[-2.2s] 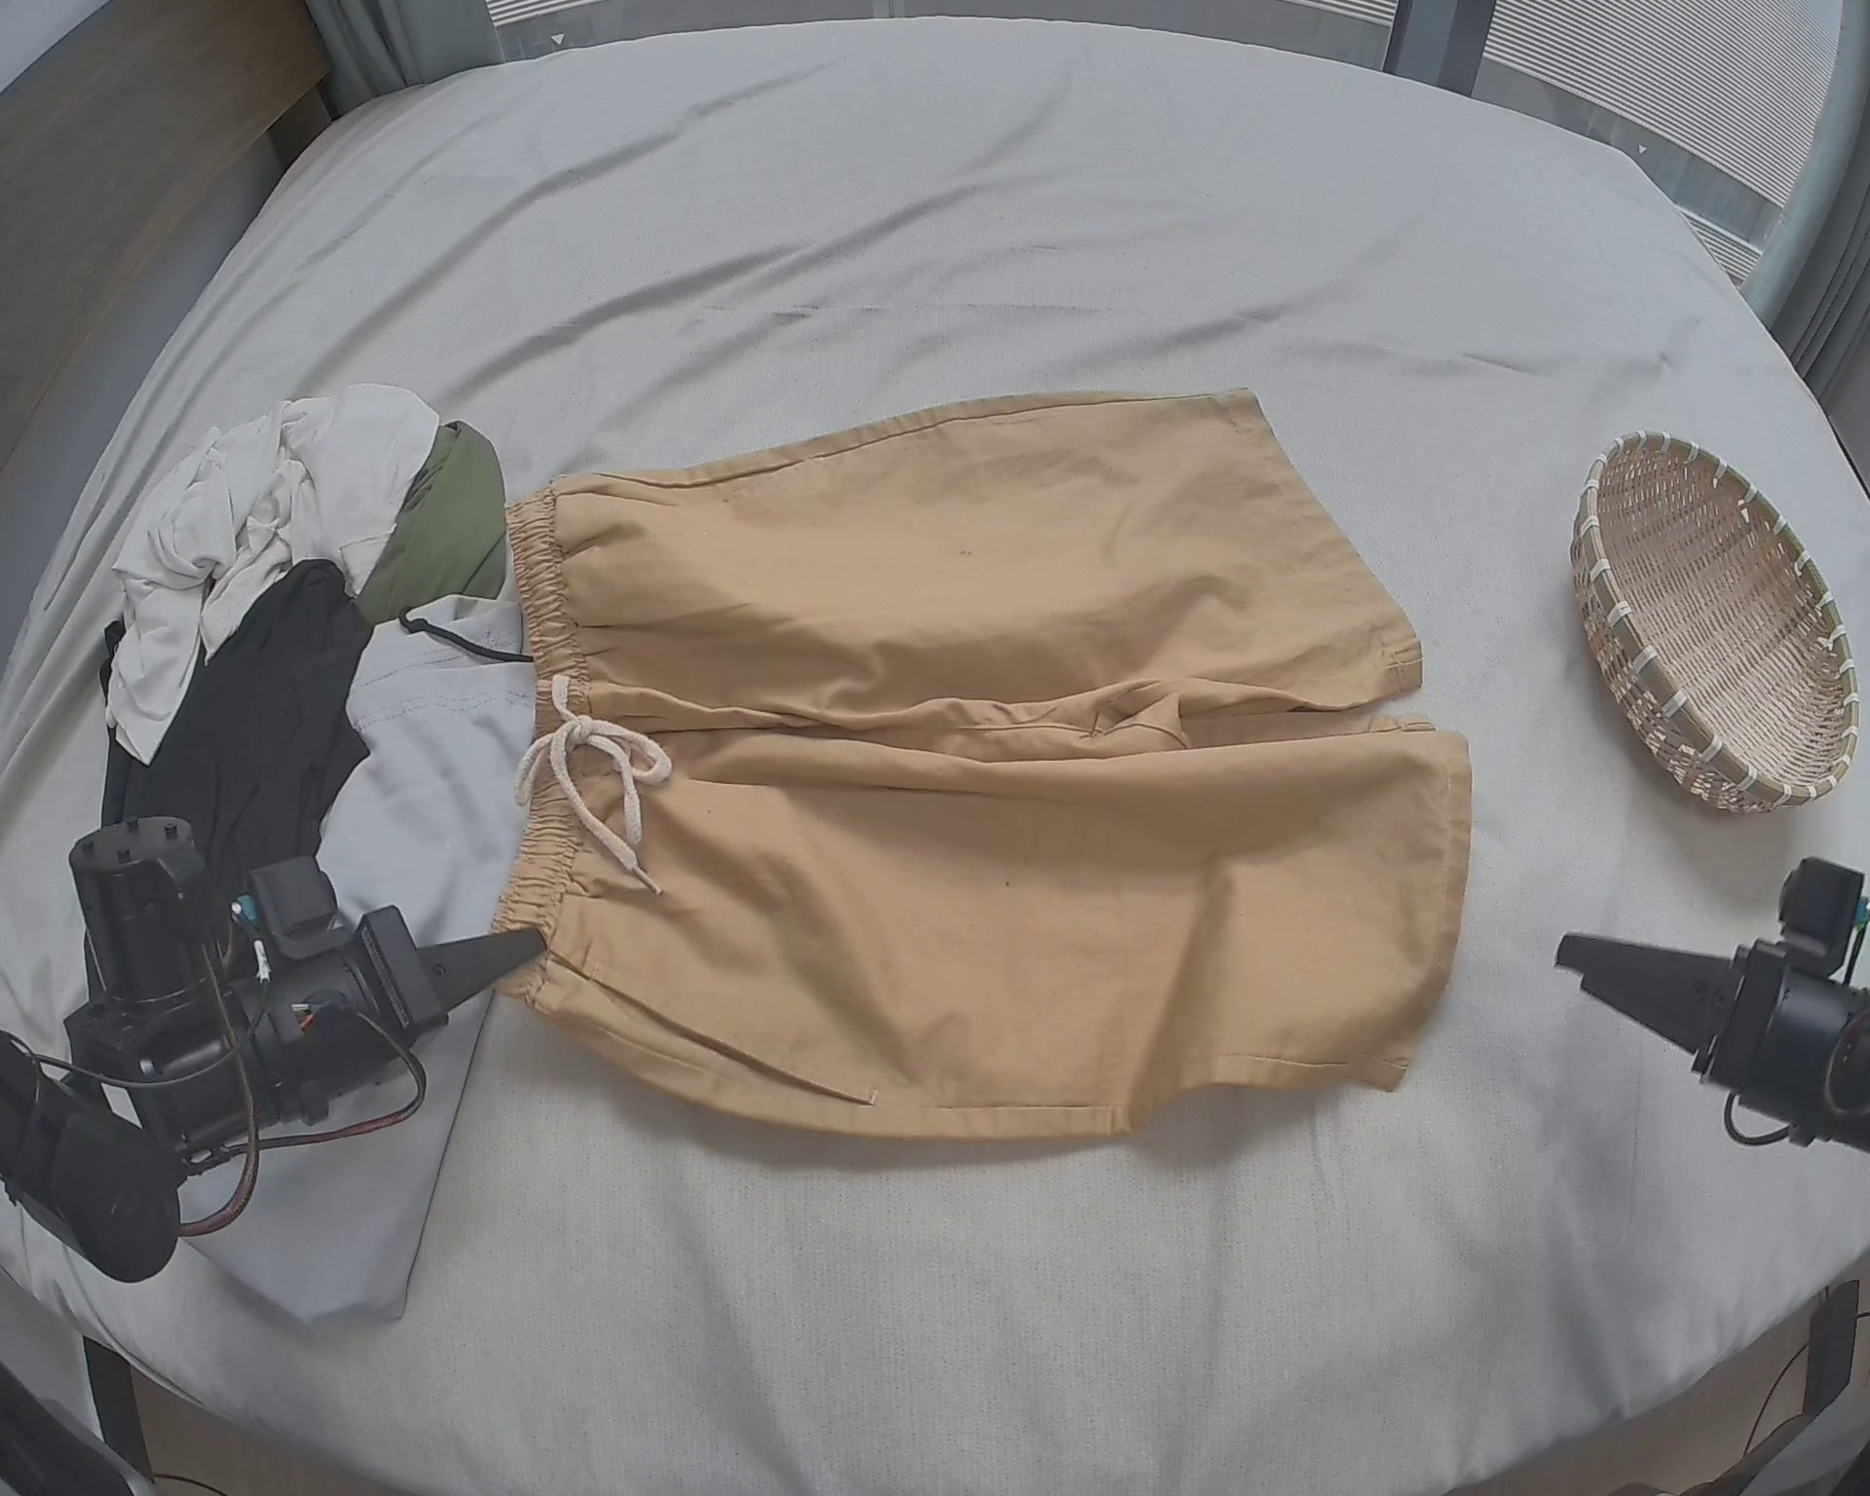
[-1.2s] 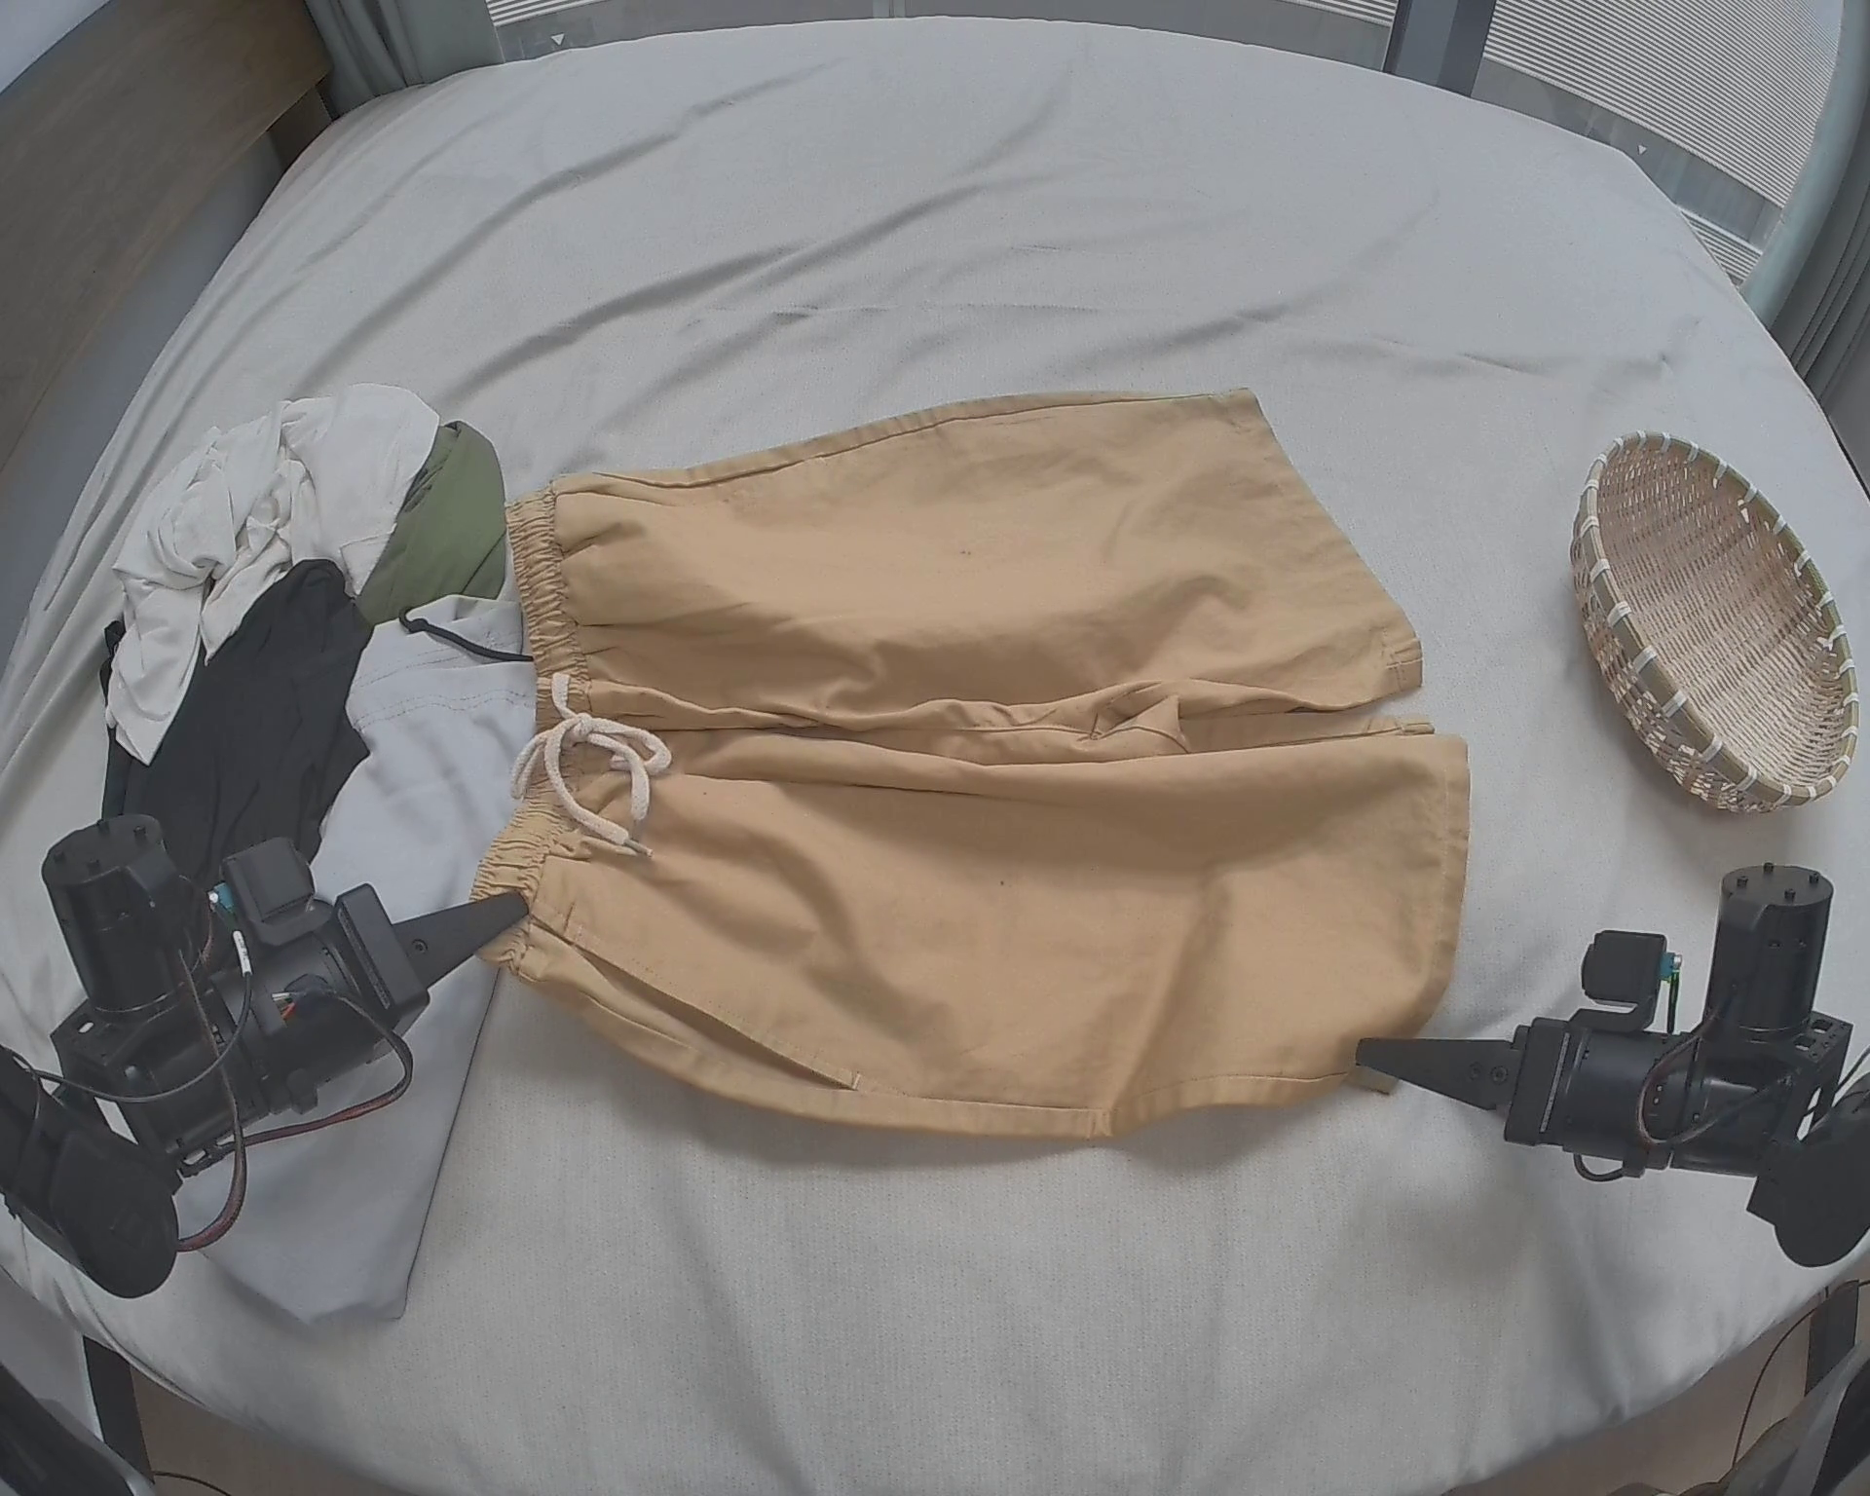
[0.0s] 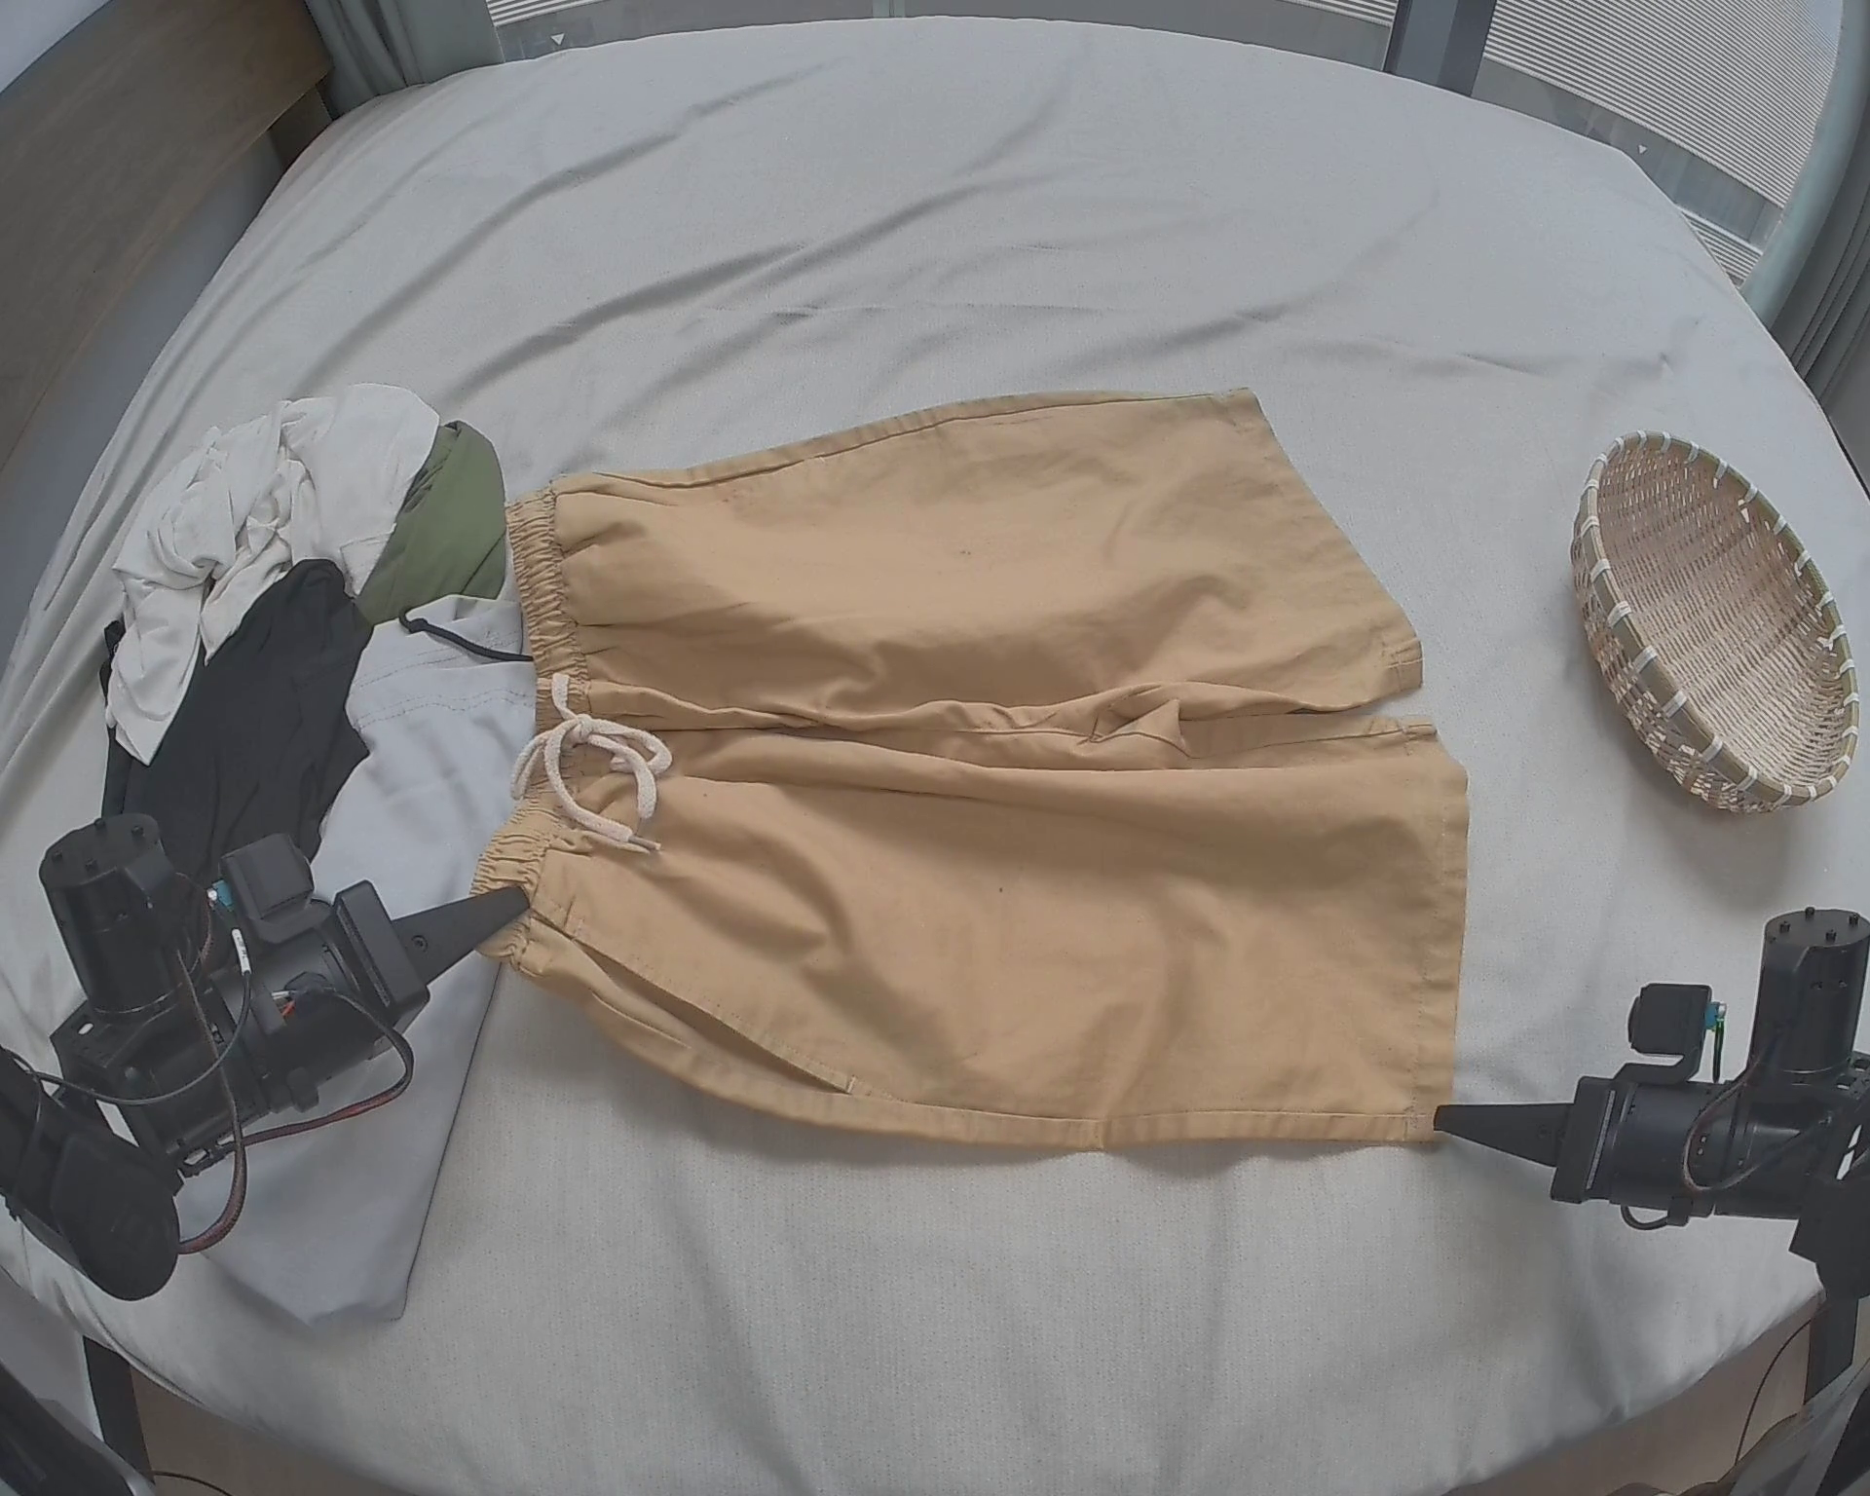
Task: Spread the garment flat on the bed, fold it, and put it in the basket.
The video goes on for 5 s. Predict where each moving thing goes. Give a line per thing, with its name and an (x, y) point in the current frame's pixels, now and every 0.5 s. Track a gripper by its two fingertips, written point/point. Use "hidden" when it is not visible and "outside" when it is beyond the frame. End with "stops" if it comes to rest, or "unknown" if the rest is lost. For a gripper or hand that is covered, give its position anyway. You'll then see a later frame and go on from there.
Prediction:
tan drawstring shorts: (979, 771) (979, 771) (982, 774) (1001, 847) (1005, 932) (998, 869) (989, 768) (974, 733) (957, 714) (941, 695) (926, 697)
robot's left gripper: (513, 903)/(518, 898) (518, 907)/(522, 902) (518, 927)/(523, 922) (530, 1110)/(535, 1105) (501, 1238)/(506, 1237) (492, 1282)/(497, 1283) (383, 915)/(385, 911) (383, 807)/(385, 802) (378, 785)/(380, 778) (393, 782)/(396, 774) (423, 822)/(426, 814)
robot's right gripper: (1440, 1102)/(1463, 1103) (1373, 1104)/(1445, 1102) (1409, 1103)/(1413, 1103) (1477, 1189)/(1481, 1188) (1501, 1289)/(1505, 1288) (1546, 1209)/(1549, 1207) (1661, 764)/(1663, 765) (1589, 468)/(1592, 472) (1495, 358)/(1499, 363) (1397, 358)/(1401, 362) (1297, 351)/(1302, 355)

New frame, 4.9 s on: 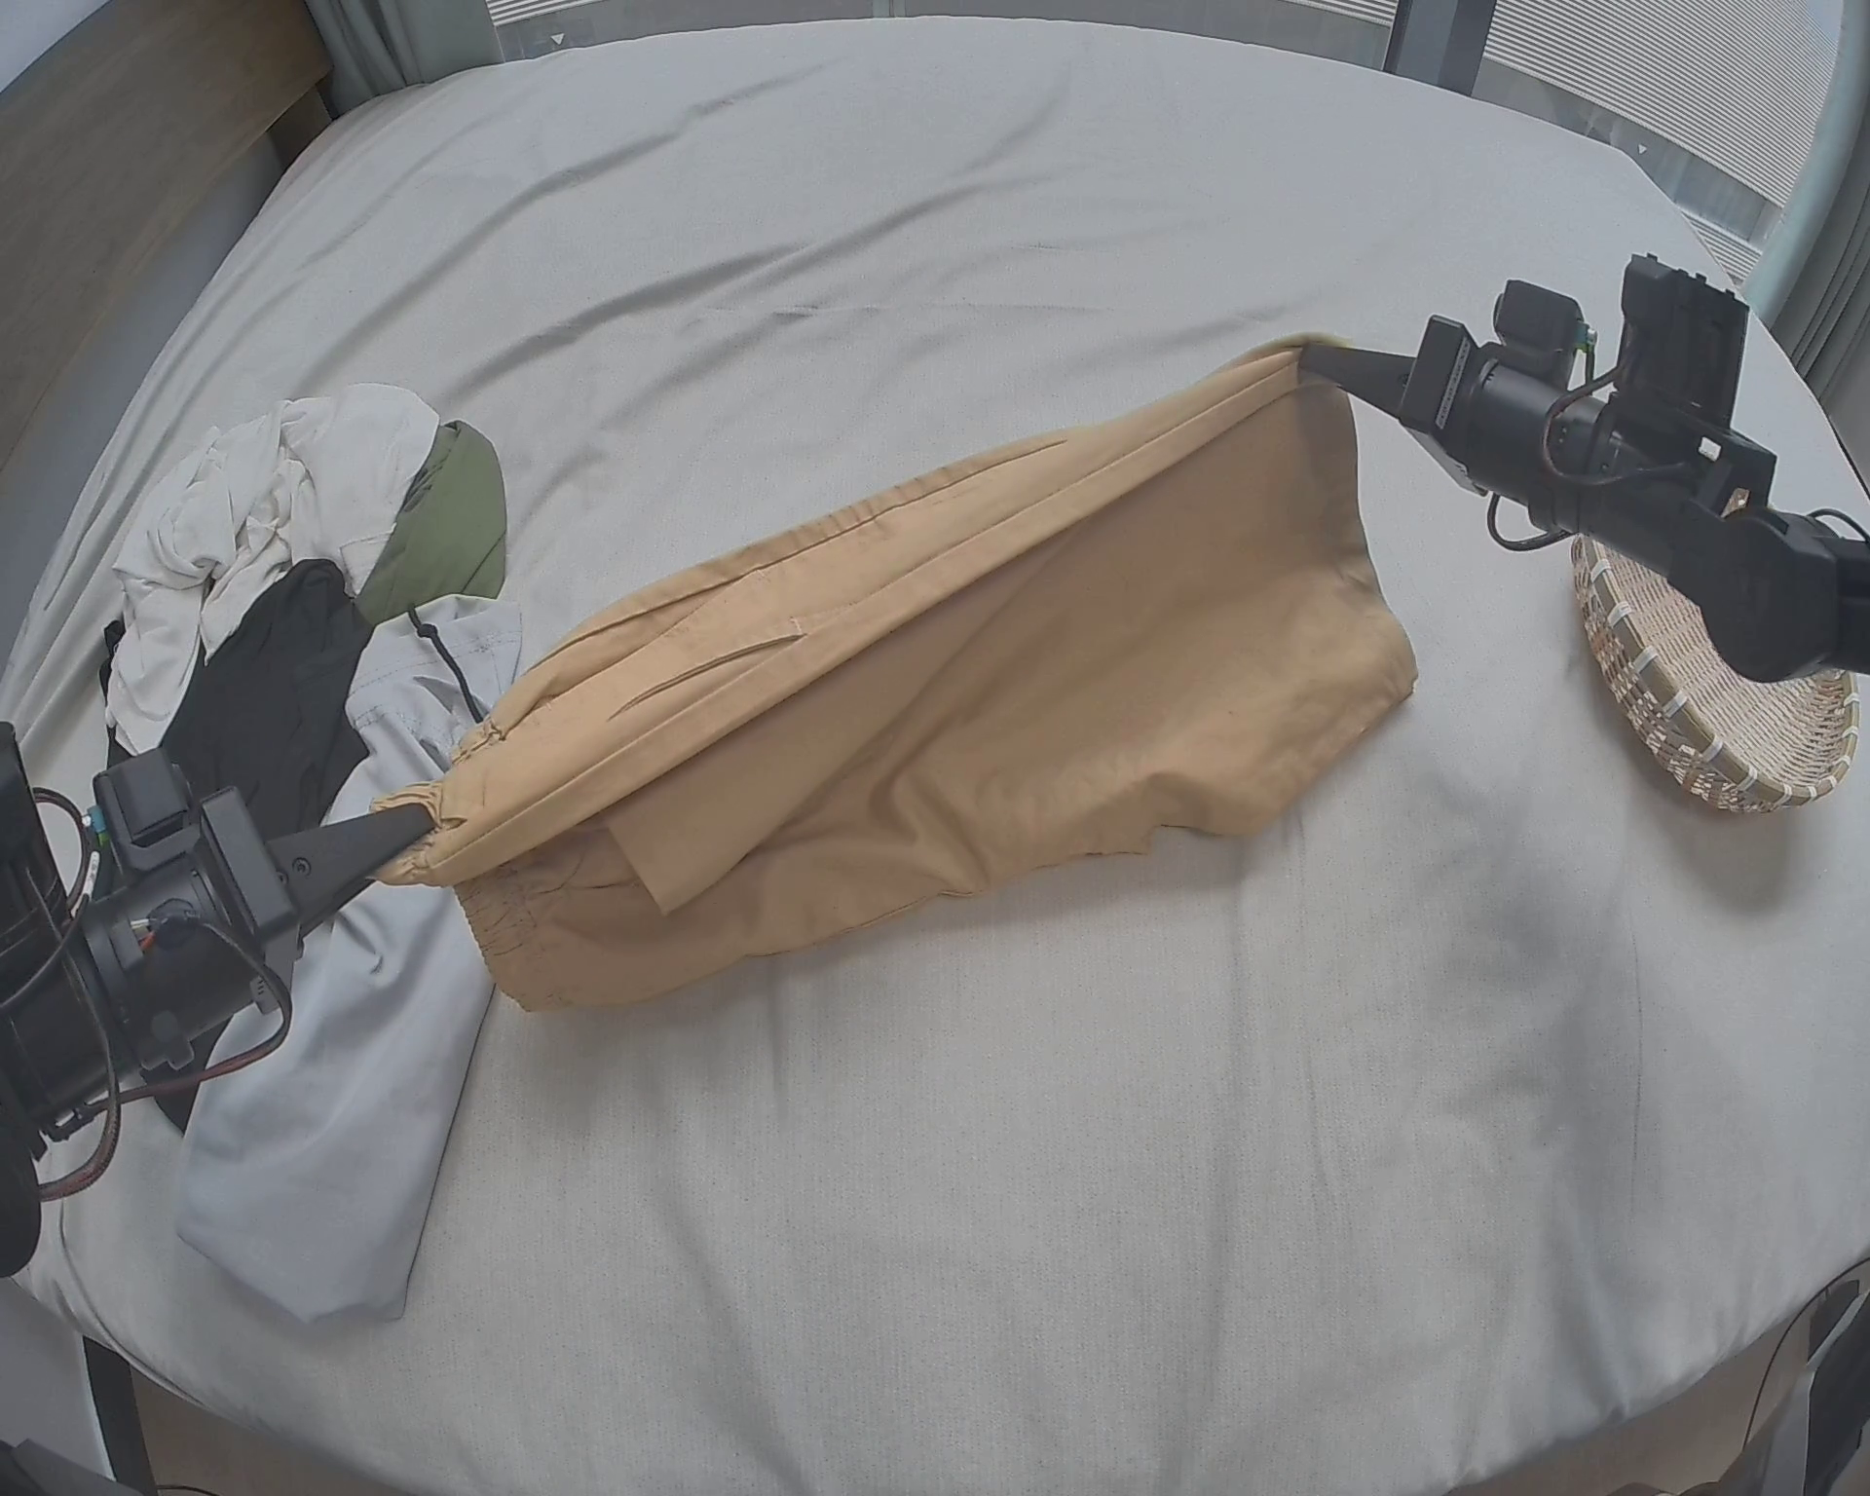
tan drawstring shorts: (929, 695) (912, 704) (909, 701) (909, 701) (909, 701) (916, 703) (975, 727) (1113, 805) (1144, 836) stops
robot's left gripper: (417, 823)/(420, 815) (402, 815)/(445, 700) (400, 815)/(441, 692) (398, 829)/(434, 706) (390, 824)/(424, 701) (395, 859)/(431, 740) (448, 984)/(494, 884) (531, 985)/(590, 894) (593, 985)/(669, 898) (706, 951)/(788, 877) (773, 920)/(855, 840)
robot's right gripper: (1309, 344)/(1314, 348) (1259, 328)/(1341, 391) (1326, 632)/(1410, 690) (1324, 683)/(1400, 752) (1224, 602)/(1297, 682) (1268, 651)/(1274, 658) (1374, 659)/(1377, 663) (1558, 807)/(1562, 810) (1568, 805)/(1637, 867) (1643, 851)/(1701, 909) (1659, 867)/(1712, 920)

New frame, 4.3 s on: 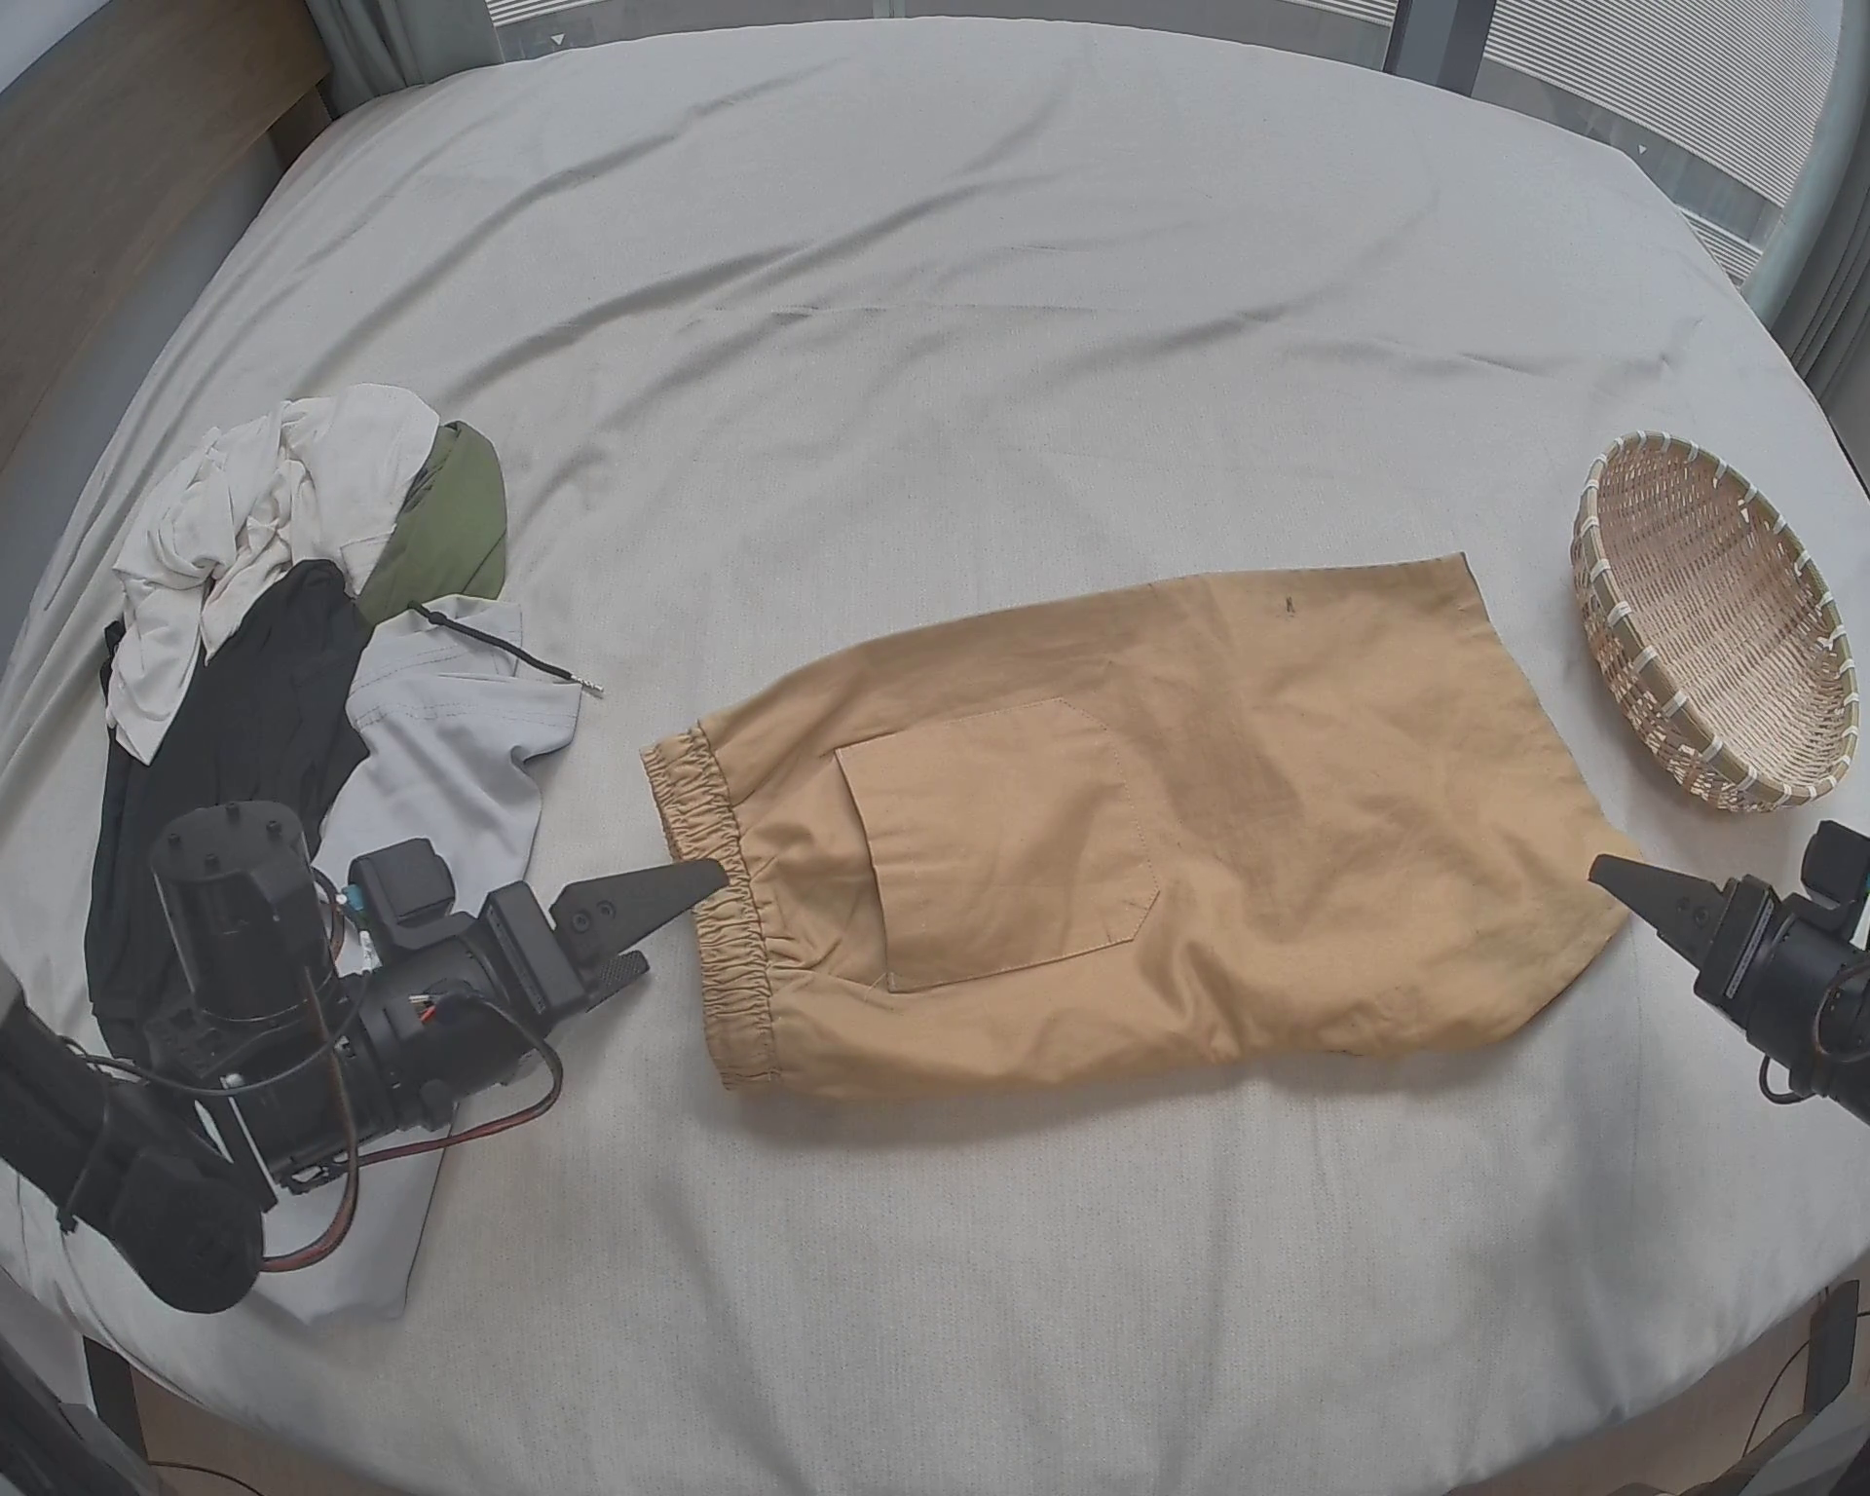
tan drawstring shorts: (1142, 836) (1144, 837) (1145, 838) (1128, 856) (1026, 916) (907, 940) (897, 936) (975, 917) (1070, 901) (1113, 920) (1121, 933)
robot's left gripper: (650, 954)/(728, 874) (759, 928)/(844, 852) (807, 910)/(883, 822) (806, 918)/(816, 907) (639, 1001)/(648, 986) (429, 915)/(435, 899) (496, 911)/(506, 899) (747, 783)/(765, 770) (1049, 765)/(1074, 754) (1203, 837)/(1228, 829) (1243, 872)/(1271, 865)
robot's right gripper: (1613, 856)/(1677, 914) (1657, 864)/(1711, 918) (1663, 864)/(1715, 918) (1663, 865)/(1714, 919) (1661, 868)/(1712, 922) (1660, 867)/(1710, 921) (1652, 879)/(1702, 931) (1643, 886)/(1694, 936) (1632, 888)/(1684, 937) stops

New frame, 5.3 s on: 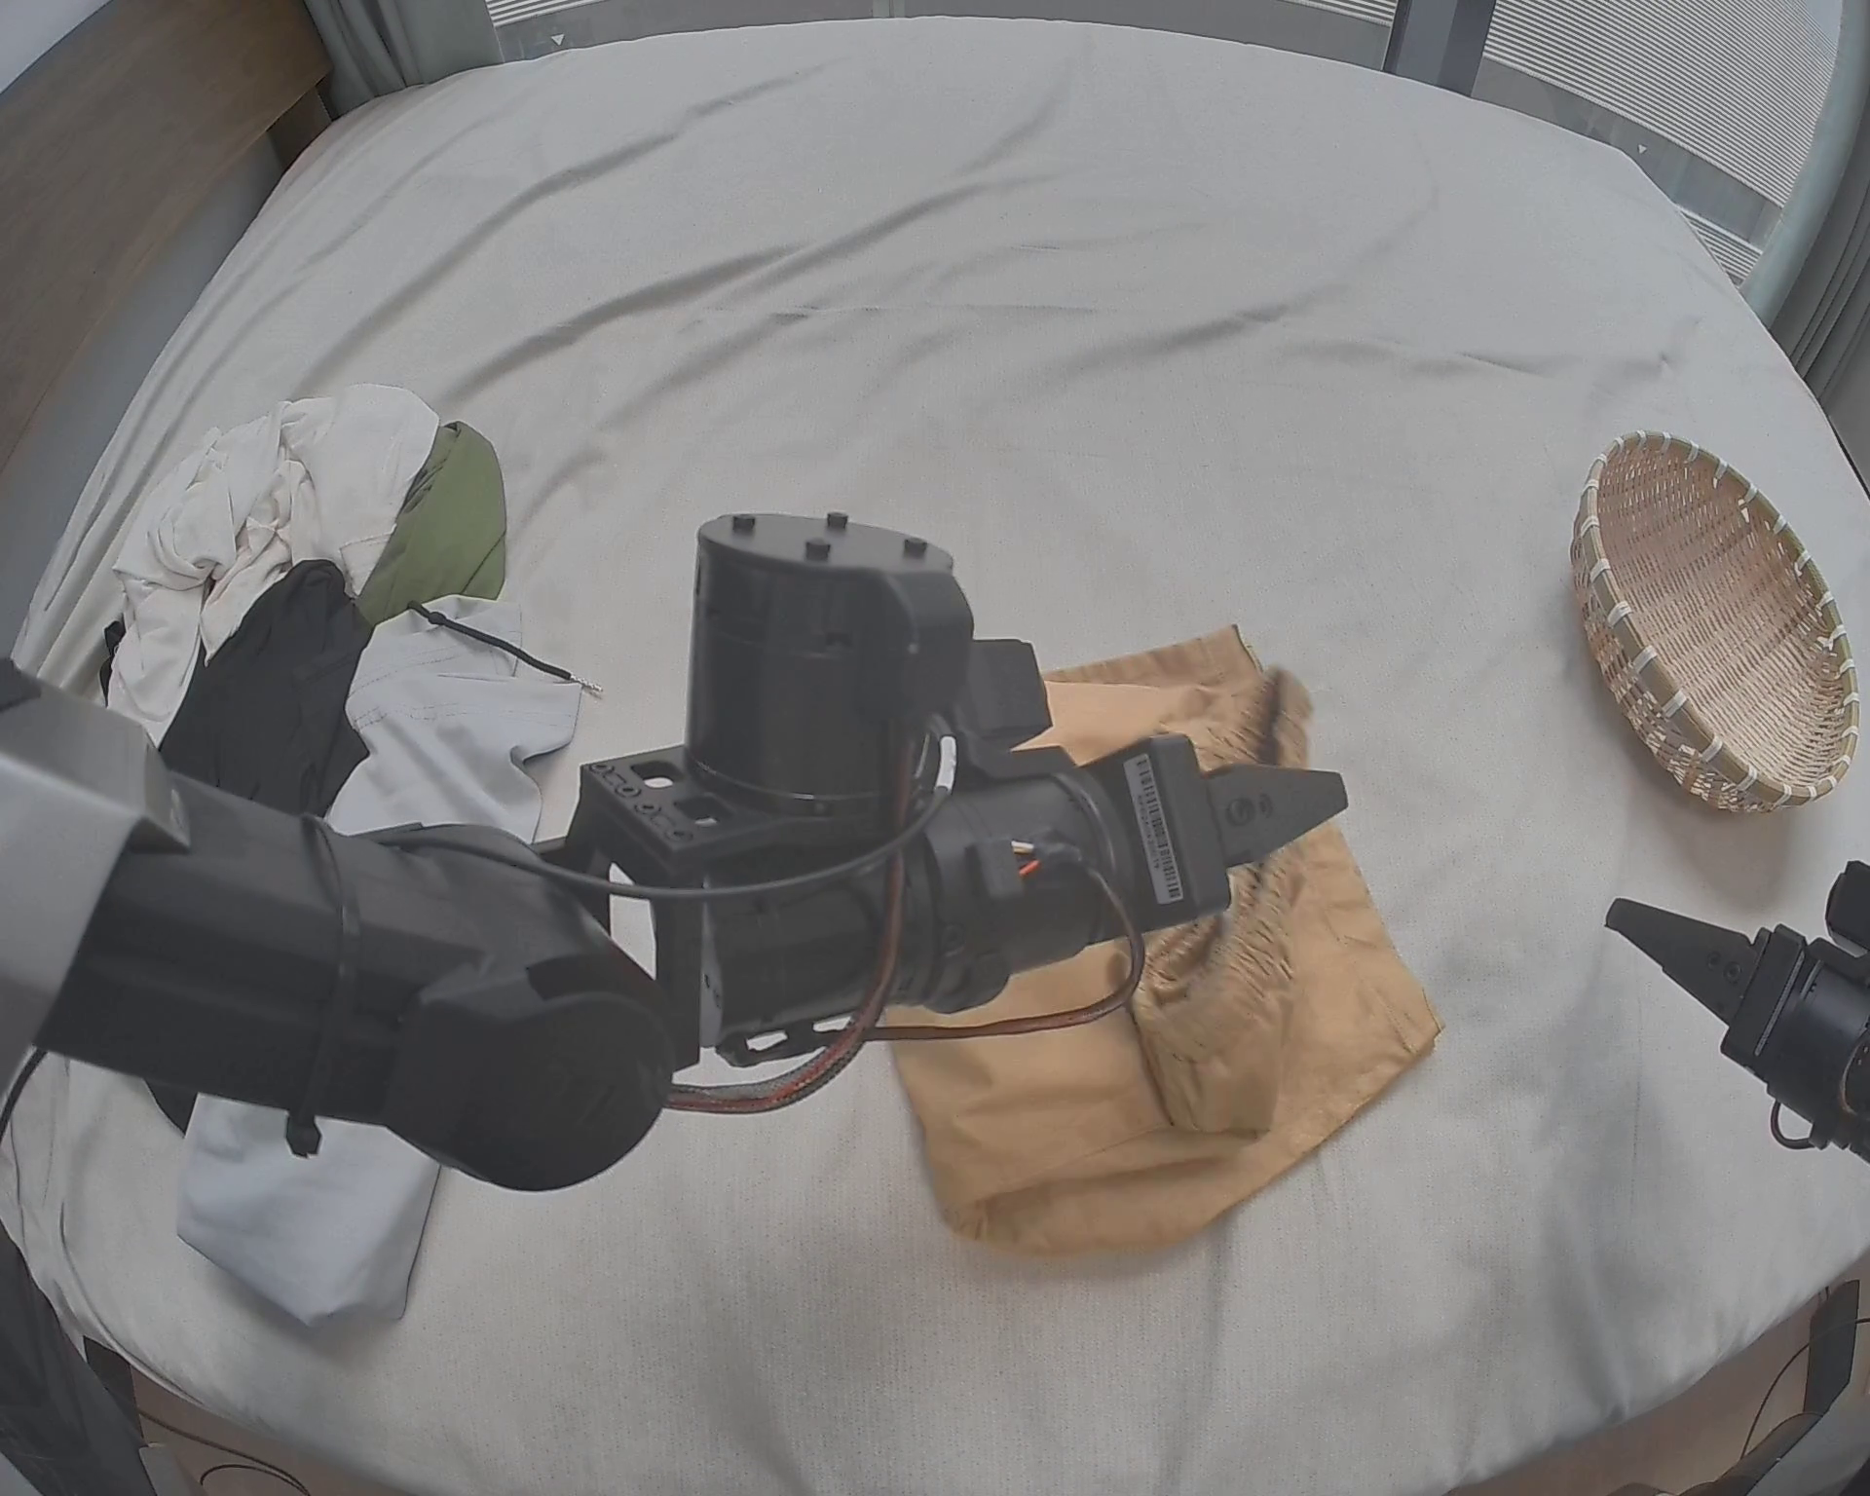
tan drawstring shorts: (1125, 941) (1125, 938) (1125, 936) (1123, 935) (1122, 935) (1124, 937) (1154, 960) (1224, 942) (1304, 829) (1384, 716) (1465, 594)
robot's left gripper: (1164, 851)/(1347, 795) (1004, 891)/(1193, 833) (703, 977)/(850, 925) (592, 987)/(709, 932) (569, 1006)/(668, 953) (557, 1024)/(650, 968) stops
robot's right gripper: (1623, 904)/(1675, 951) (1566, 941)/(1619, 984) (1460, 991)/(1524, 1033) (1374, 1002)/(1449, 1040) (1289, 993)/(1368, 1025) (1296, 1016)/(1316, 1024) (1326, 1030)/(1337, 1034) (1447, 921)/(1445, 920) (1558, 700)/(1549, 702) (1588, 548)/(1581, 556) (1606, 457)/(1603, 468)

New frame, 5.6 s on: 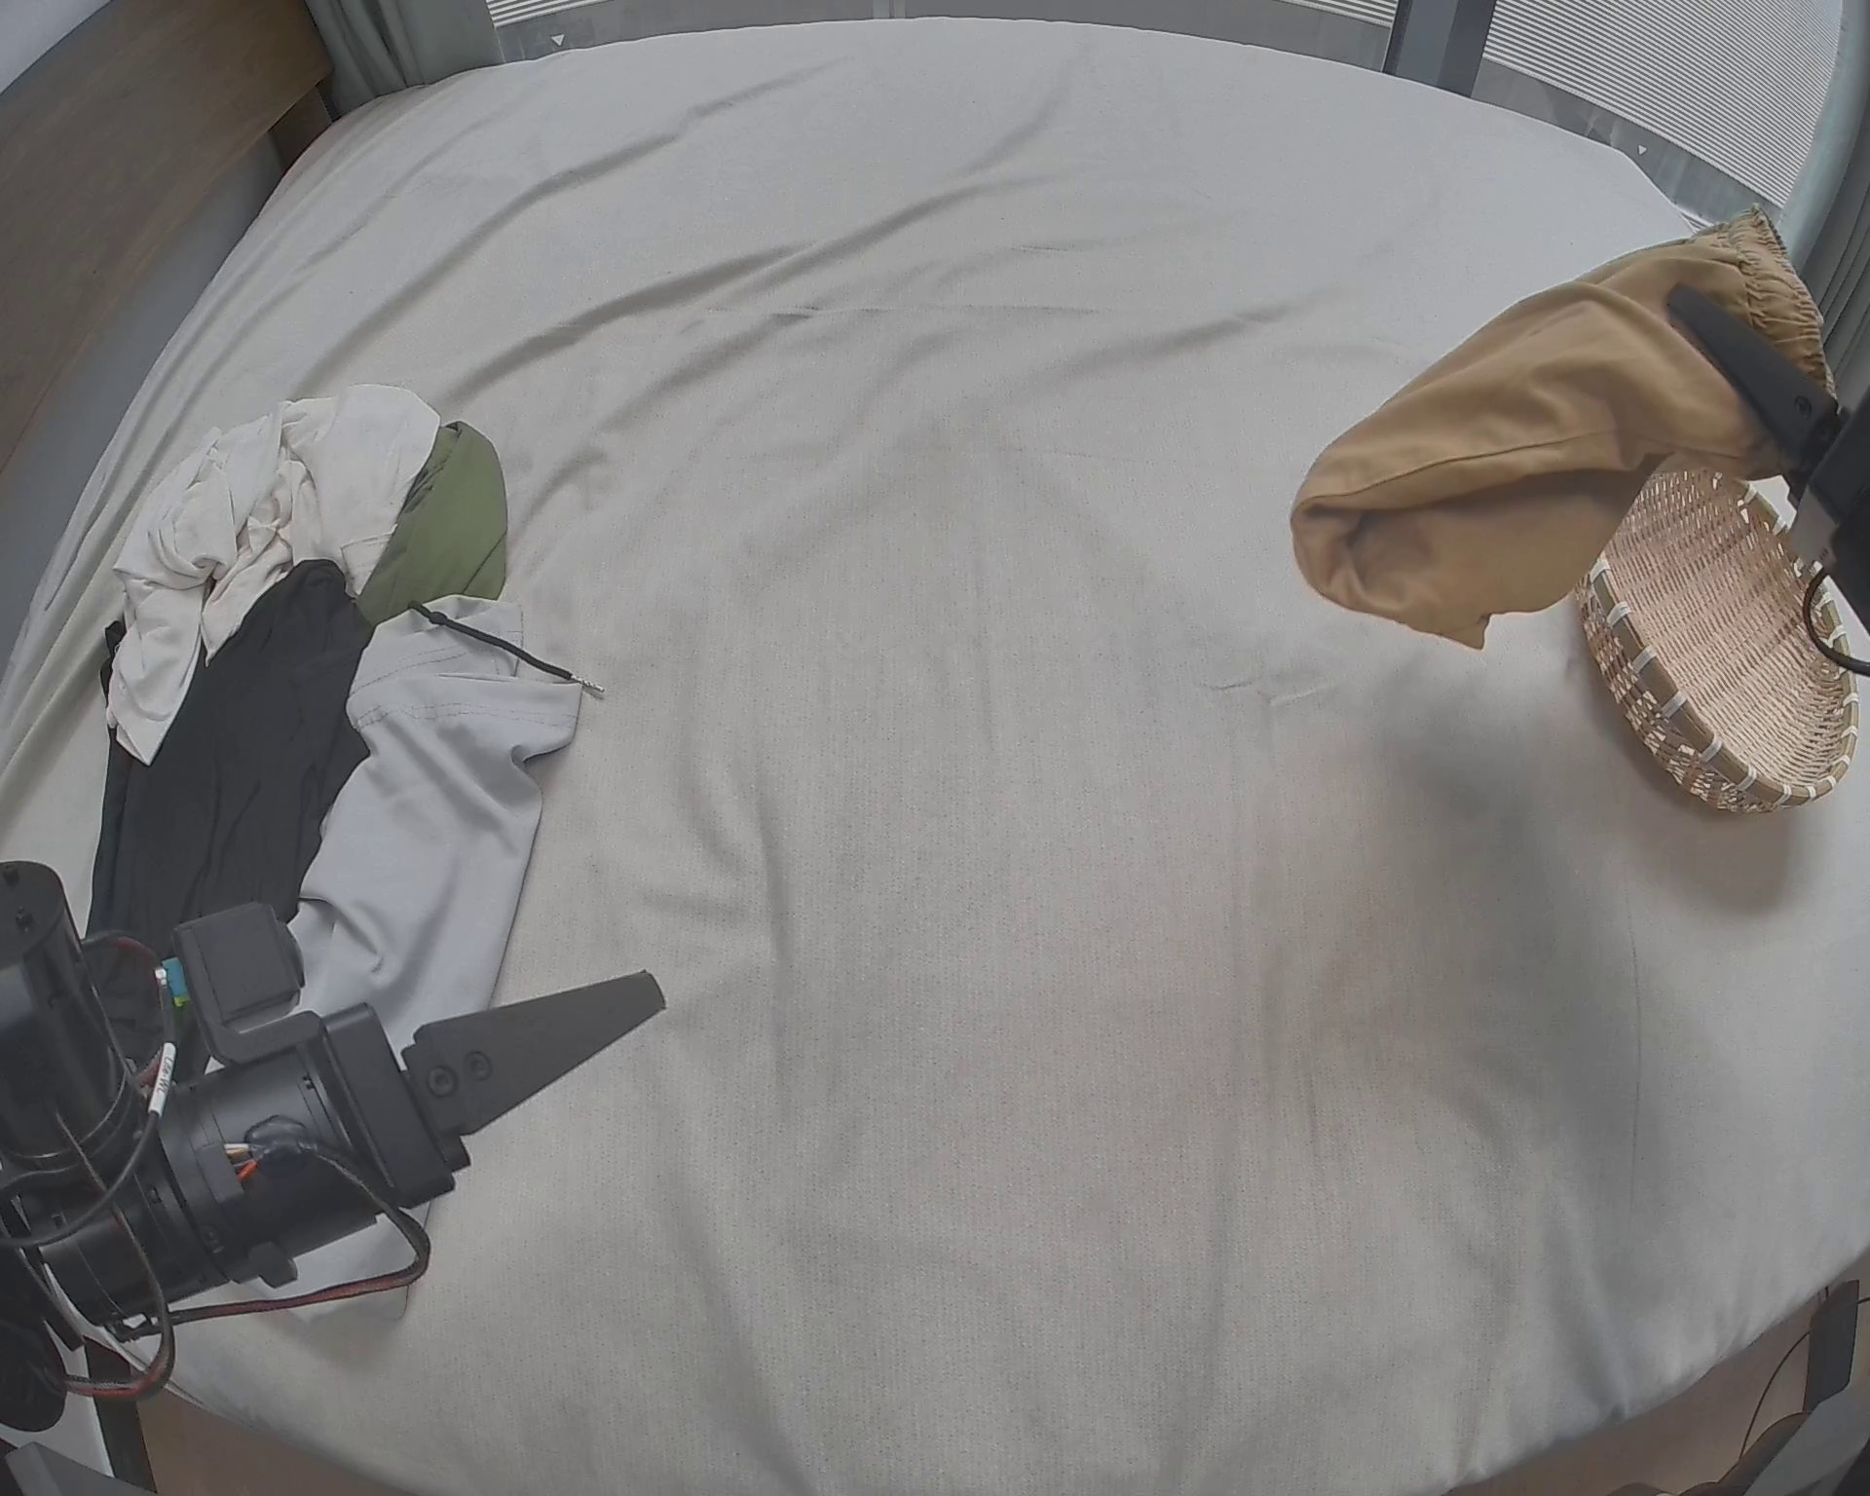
tan drawstring shorts: (1563, 430) (1695, 388) (1758, 378) (1750, 445) (1737, 517) (1726, 568) (1716, 594) stops
robot's left gripper: (558, 1042)/(650, 995) (560, 1045)/(652, 999) (561, 1042)/(654, 996) (561, 1048)/(654, 1003) (558, 1049)/(649, 1006) (558, 1040)/(647, 997) (512, 1051)/(580, 1021) (344, 1160)/(320, 1209) (250, 1306)/(226, 1408) (145, 1260)/(239, 1347) (100, 1242)/(215, 1315)
robot's right gripper: (1706, 270)/(1710, 288) (1803, 260)/(1811, 278) (1814, 281)/(1825, 297) (1803, 367)/(1814, 381) (1785, 464)/(1839, 535) (1748, 521)/(1805, 581) (1732, 734)/(1780, 737) (1769, 1147)/(1815, 1060) (1749, 1274)/(1831, 1179) (1770, 1241)/(1867, 1175) (1768, 1243)/(1865, 1178)

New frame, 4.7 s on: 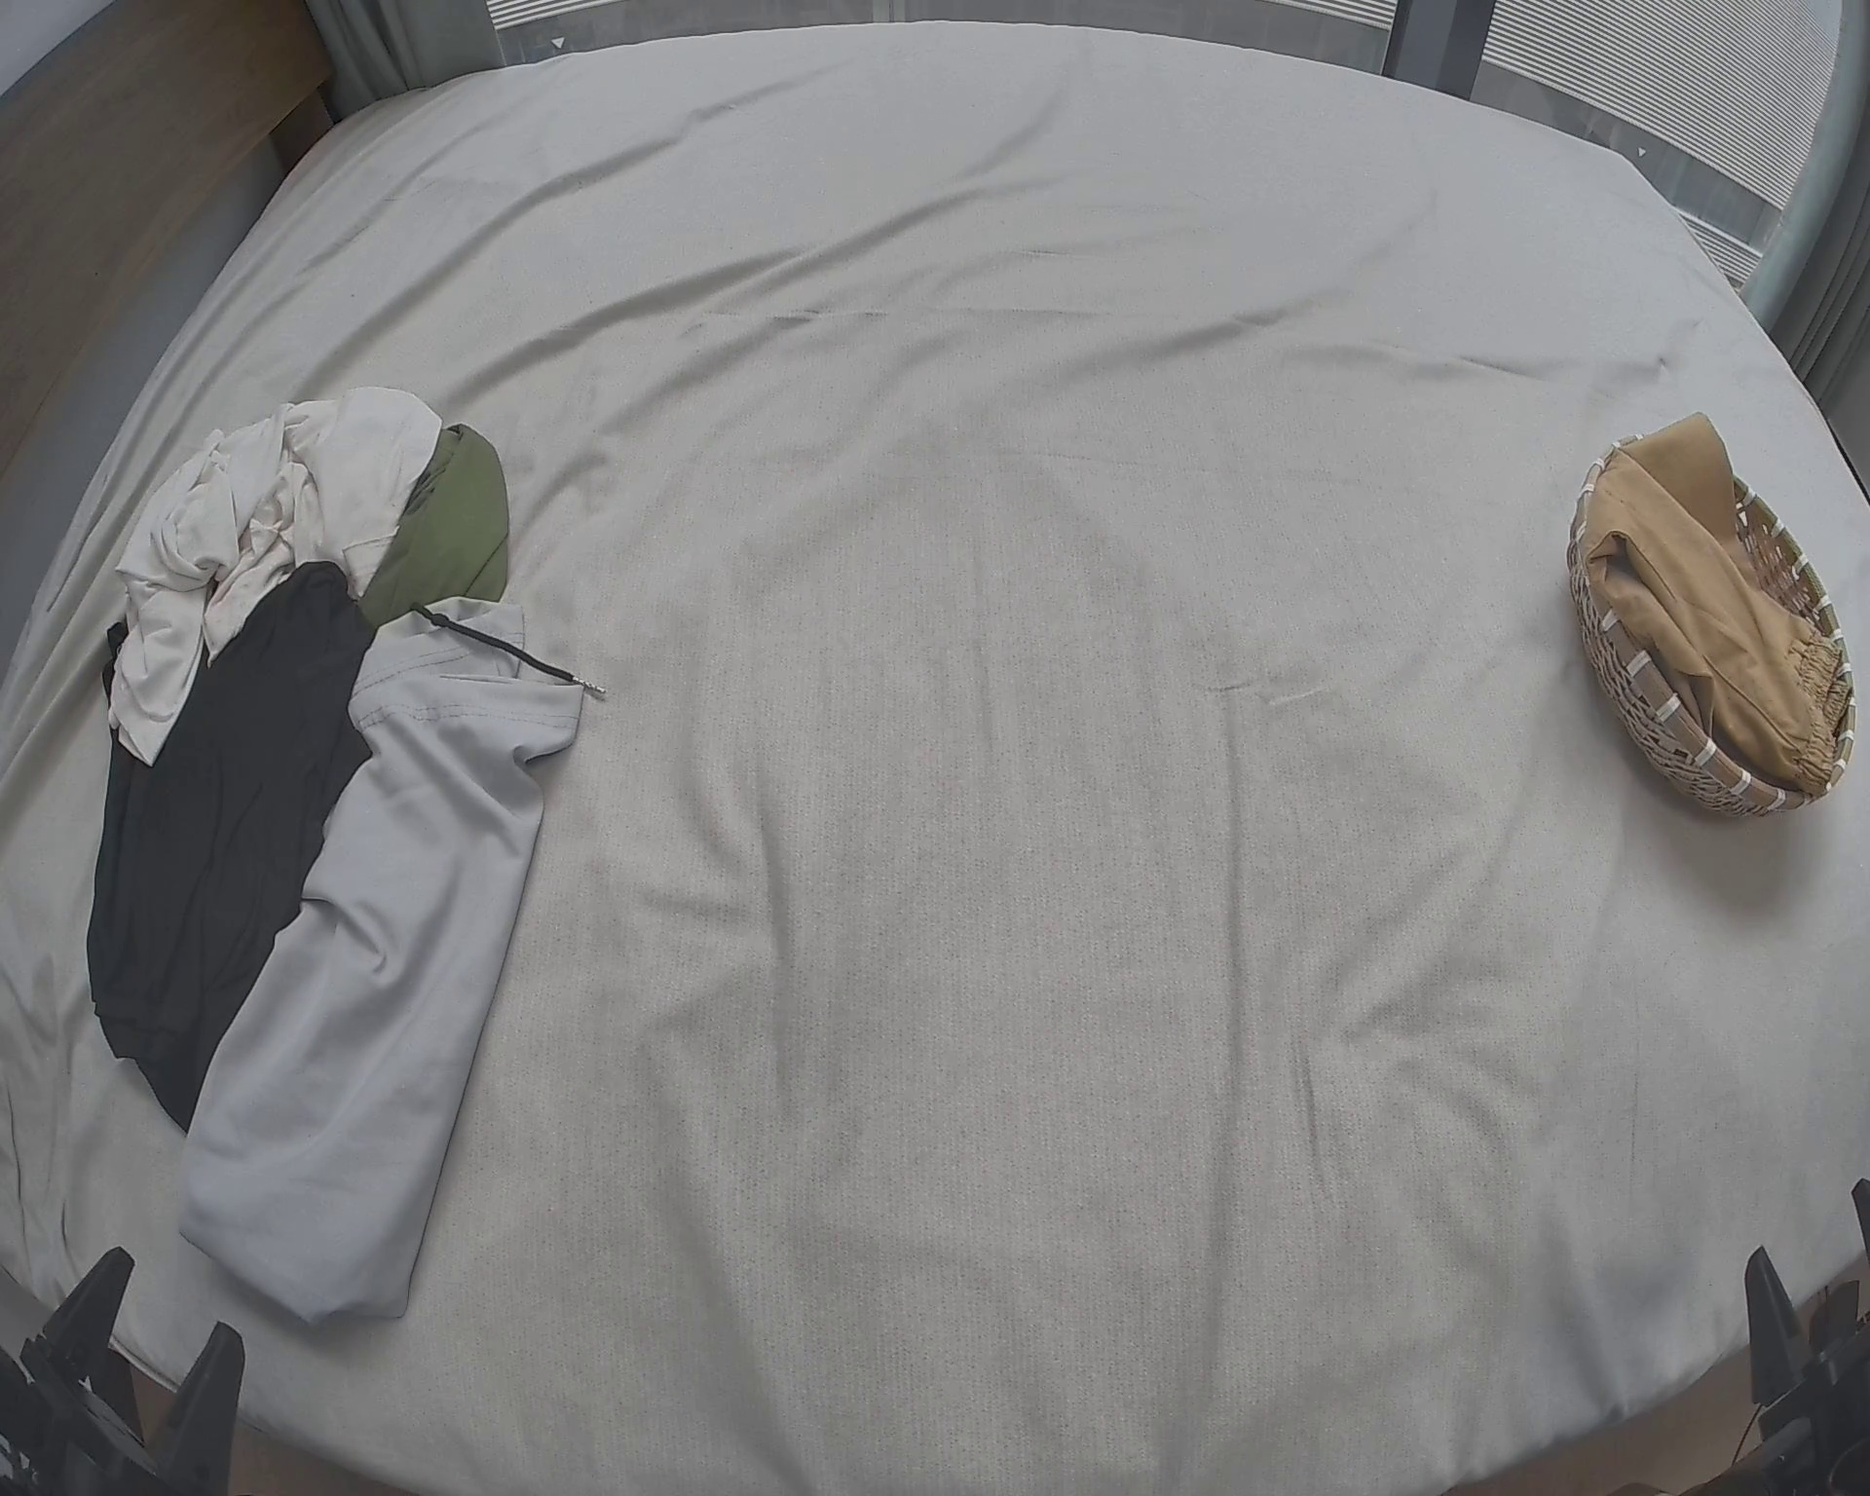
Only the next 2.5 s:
robot's left gripper: (123, 1250)/(228, 1329) (83, 1237)/(209, 1318) (55, 1221)/(195, 1311) (86, 1251)/(220, 1331) stops

